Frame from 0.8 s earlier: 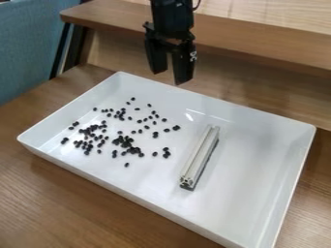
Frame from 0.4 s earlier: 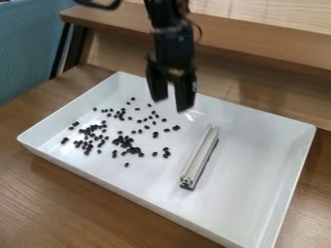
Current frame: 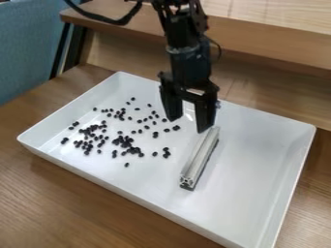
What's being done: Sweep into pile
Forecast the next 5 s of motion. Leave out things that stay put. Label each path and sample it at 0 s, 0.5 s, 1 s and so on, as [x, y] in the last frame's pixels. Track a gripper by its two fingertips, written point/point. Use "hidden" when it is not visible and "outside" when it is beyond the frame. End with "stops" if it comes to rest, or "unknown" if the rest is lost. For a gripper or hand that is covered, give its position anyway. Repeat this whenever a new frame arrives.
silver aluminum sweeping bar: [200, 157] [200, 157] [200, 157] [200, 157] [201, 157] [189, 160] [177, 163] [165, 167] [141, 159] [122, 150] [111, 140]
small black beans: [118, 134] [118, 134] [118, 134] [118, 134] [118, 134] [118, 134] [118, 134] [117, 134] [116, 132] [114, 129] [112, 125]
black robot gripper: [175, 120]/[204, 132] [173, 130]/[205, 141] [175, 142]/[210, 153] [183, 161]/[219, 170] [189, 163]/[216, 173] [179, 165]/[200, 175] [168, 167]/[184, 178] [158, 168]/[168, 180] [136, 162]/[144, 173] [118, 154]/[124, 164] [108, 143]/[112, 154]

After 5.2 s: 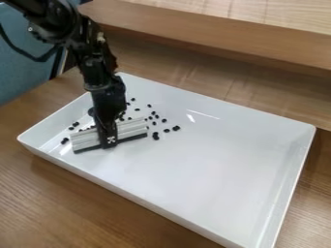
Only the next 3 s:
silver aluminum sweeping bar: [109, 135] [115, 121] [124, 112] [130, 118] [141, 136] [142, 140] [143, 144]
small black beans: [111, 123] [114, 117] [117, 113] [118, 114] [119, 116] stops
black robot gripper: [105, 137]/[109, 148] [112, 123]/[114, 133] [120, 114]/[123, 124] [125, 120]/[130, 130] [133, 139]/[143, 148] [131, 129]/[149, 141] [130, 119]/[154, 133]

